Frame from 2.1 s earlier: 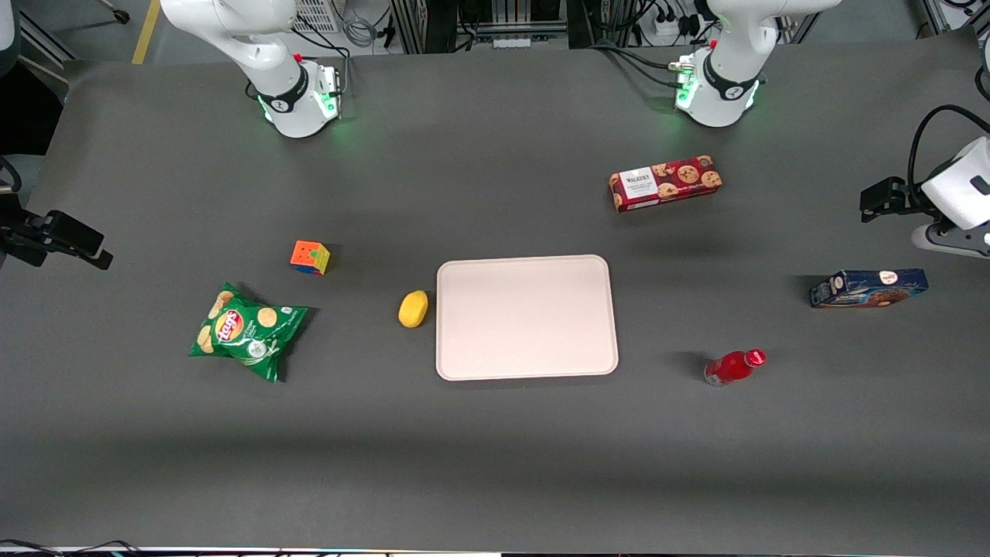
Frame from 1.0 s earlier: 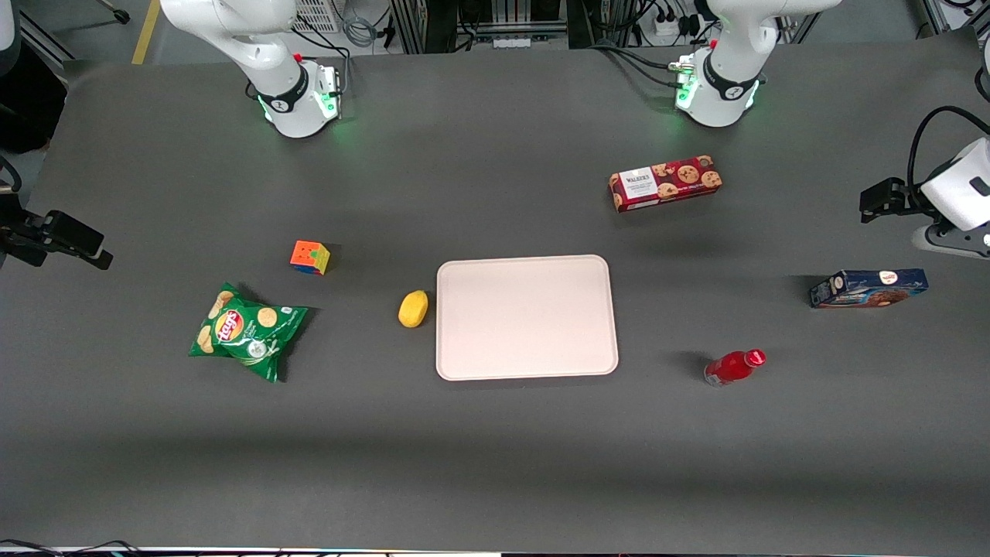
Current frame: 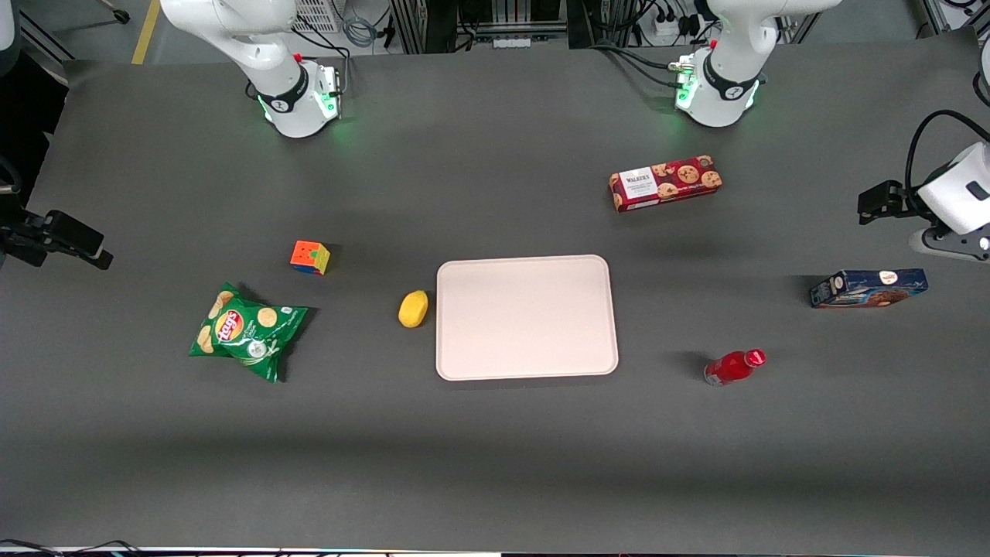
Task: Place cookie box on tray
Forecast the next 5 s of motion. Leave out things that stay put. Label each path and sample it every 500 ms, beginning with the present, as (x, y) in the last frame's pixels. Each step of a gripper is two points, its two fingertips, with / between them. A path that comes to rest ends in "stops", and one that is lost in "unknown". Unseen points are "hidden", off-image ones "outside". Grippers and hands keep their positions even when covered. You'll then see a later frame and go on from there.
right gripper: (862, 220)/(862, 198) (862, 221)/(862, 200) (862, 222)/(862, 200) (868, 224)/(868, 201) (880, 224)/(880, 200) (903, 216)/(904, 190) (958, 184)/(961, 156) outside (931, 266)/(913, 254) (897, 281)/(885, 269) (883, 292)/(879, 276)

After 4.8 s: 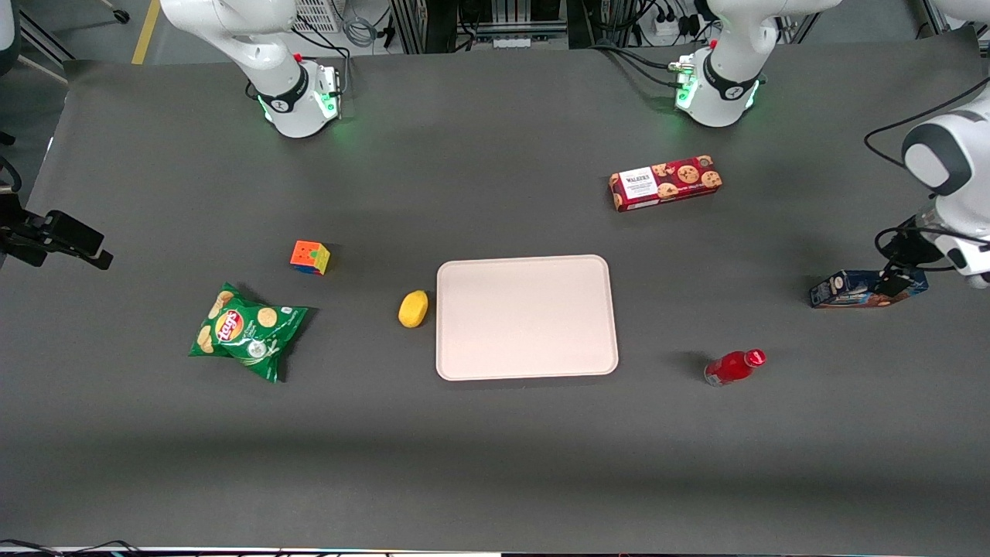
blue cookie box: (868, 288) (868, 288) (869, 297) (905, 262) (824, 207) (661, 251) (614, 287) (604, 303) stops
right gripper: (886, 291)/(882, 275) (877, 294)/(876, 277) (874, 289)/(879, 275) (917, 254)/(915, 239) (829, 189)/(828, 174) (658, 243)/(671, 237) (609, 285)/(626, 284) (598, 299)/(615, 299) (597, 300)/(614, 300) (591, 297)/(620, 299) (691, 237)/(716, 232)

